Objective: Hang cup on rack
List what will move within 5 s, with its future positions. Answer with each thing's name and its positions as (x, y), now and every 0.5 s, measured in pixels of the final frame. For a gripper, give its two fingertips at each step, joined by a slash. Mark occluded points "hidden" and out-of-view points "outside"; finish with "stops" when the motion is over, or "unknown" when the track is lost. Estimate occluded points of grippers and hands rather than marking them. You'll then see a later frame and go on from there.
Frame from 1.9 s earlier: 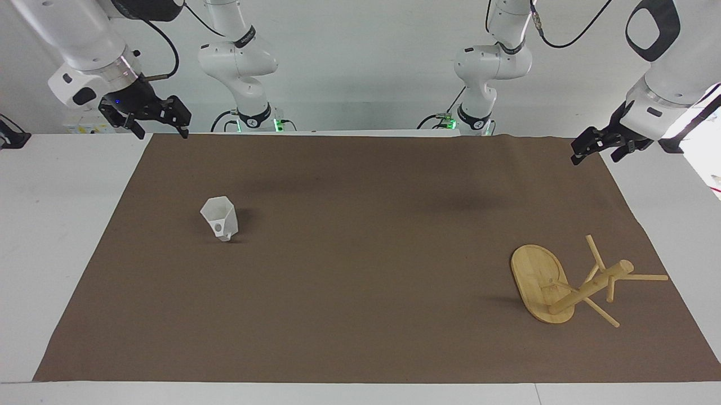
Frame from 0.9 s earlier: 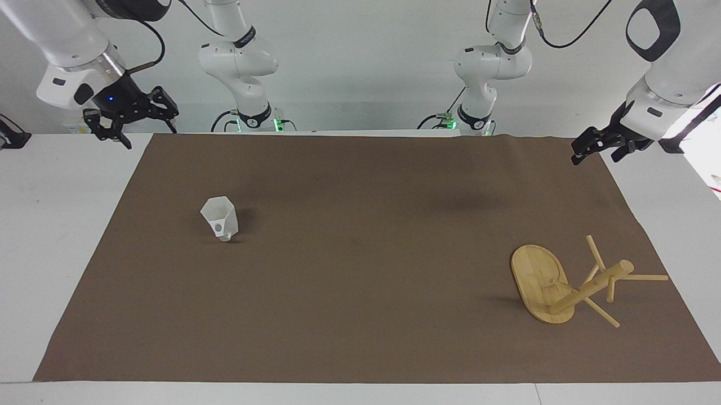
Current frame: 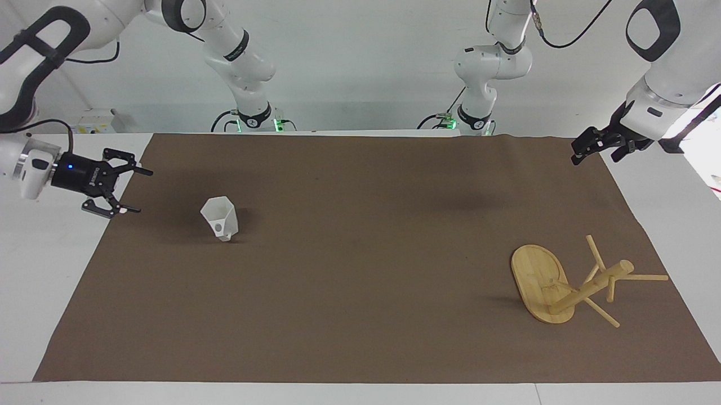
white faceted cup: (221, 218) (221, 218) (221, 218) (221, 218) (221, 218) (221, 218) (222, 217) (235, 224) (304, 235) (371, 234) (396, 226)
robot's left gripper: (578, 161)/(615, 158) (578, 161)/(615, 158) (578, 161)/(615, 158) (578, 161)/(615, 158) (578, 161)/(615, 158) (578, 161)/(615, 158) (578, 161)/(615, 158) (578, 161)/(615, 158) (577, 161)/(615, 158) (534, 180)/(566, 169) (454, 192)/(483, 180)
robot's right gripper: (143, 211)/(153, 177) (175, 232)/(178, 203) (194, 236)/(197, 210) (212, 237)/(213, 212) (219, 235)/(221, 210) (225, 235)/(226, 210) (234, 232)/(234, 210) (245, 236)/(244, 216) (313, 252)/(314, 227) (379, 251)/(381, 226) (406, 242)/(406, 219)

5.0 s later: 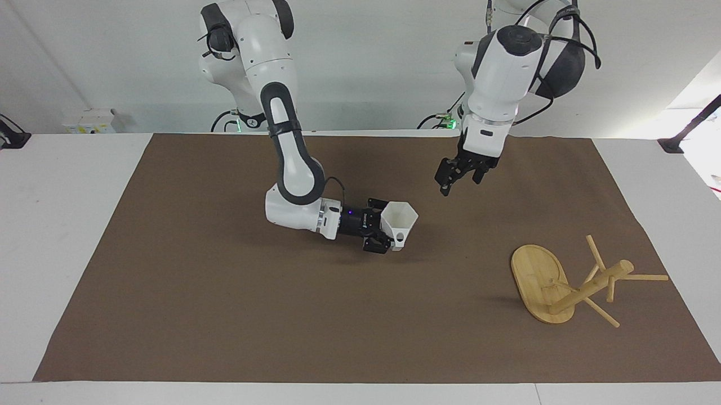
white faceted cup: (398, 225) (397, 224) (397, 224) (397, 224) (397, 225) (394, 230) (415, 250) (458, 258) (490, 264) (516, 273) (532, 283)
robot's left gripper: (449, 193)/(478, 182) (420, 207)/(448, 197) (410, 215)/(436, 205) (411, 214)/(418, 212) (412, 216)/(413, 216) (410, 219)/(411, 219) (427, 236)/(428, 236) (470, 245)/(470, 245) (497, 246)/(497, 246) (525, 257)/(525, 257) (537, 266)/(537, 265)
robot's right gripper: (406, 242)/(406, 219) (405, 242)/(405, 219) (405, 242)/(405, 219) (406, 241)/(406, 219) (405, 243)/(405, 221) (394, 250)/(396, 221) (349, 262)/(353, 231) (286, 257)/(292, 224) (233, 231)/(254, 199) (165, 179)/(202, 162) (143, 146)/(184, 142)

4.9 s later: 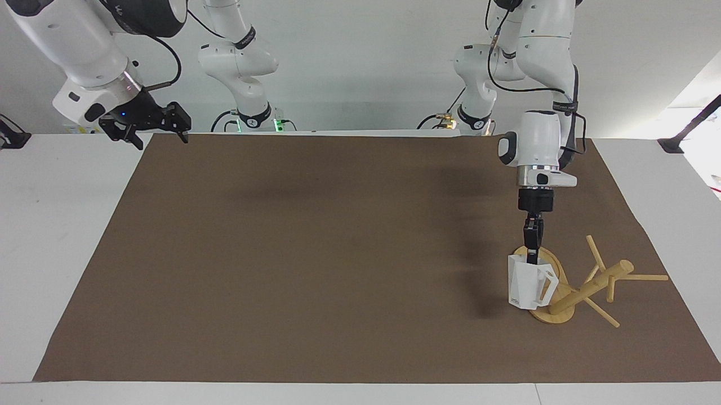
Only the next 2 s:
white faceted cup: (530, 282) (542, 284) (551, 290) stops
robot's left gripper: (534, 264)/(535, 264) (543, 266)/(543, 266) (555, 270)/(555, 269) (545, 270)/(545, 256) (532, 222)/(537, 201)

